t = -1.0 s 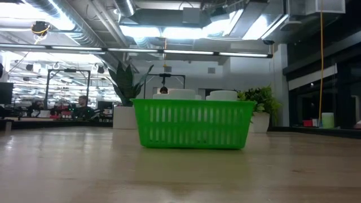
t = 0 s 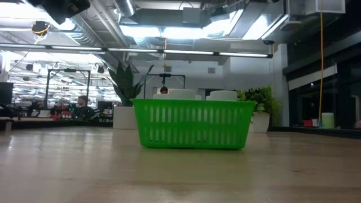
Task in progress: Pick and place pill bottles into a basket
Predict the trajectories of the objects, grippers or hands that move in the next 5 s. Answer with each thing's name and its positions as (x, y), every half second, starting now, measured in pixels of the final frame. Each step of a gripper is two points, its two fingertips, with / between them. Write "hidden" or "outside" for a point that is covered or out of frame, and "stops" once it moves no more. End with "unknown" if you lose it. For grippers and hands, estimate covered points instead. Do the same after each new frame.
white pill bottle: hidden hidden hidden hidden hidden hidden (0, 90) (68, 66) (126, 58) (144, 57) (152, 56)
robot's left gripper: (60, 23)/(37, 5) (16, 37)/outside (22, 68)/outside (7, 79)/outside (12, 94)/outside outside outside (73, 75)/(51, 63) (129, 72)/(120, 64) (147, 62)/(140, 53) (153, 67)/(146, 57)

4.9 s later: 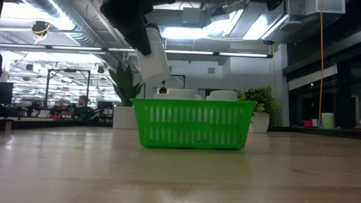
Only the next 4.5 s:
white pill bottle: (152, 55) (151, 61) (150, 67) (150, 79) (151, 94) (153, 114) (155, 115) stops
green plastic basket: (193, 123) (193, 123) (193, 123) (191, 123) (189, 123) (185, 120) (190, 122) (195, 124) stops
white pill bottle: (182, 118) (184, 118) (186, 118) (188, 118) (190, 117) (186, 114) (190, 116) (193, 117) stops
white pill bottle: (223, 118) (223, 118) (223, 118) (222, 118) (220, 118) (217, 115) (224, 117) (231, 118) stops
robot's left gripper: (153, 63)/(147, 54) (153, 71)/(145, 61) (153, 79)/(144, 69) (154, 89)/(146, 80) (155, 100)/(145, 92) (153, 112)/(140, 99) (164, 84)/(151, 62) (174, 22)/(169, 4) outside (92, 12)/outside
robot's right gripper: outside outside outside outside outside outside outside outside/(249, 0) outside/(259, 7) (287, 27)/(282, 38)

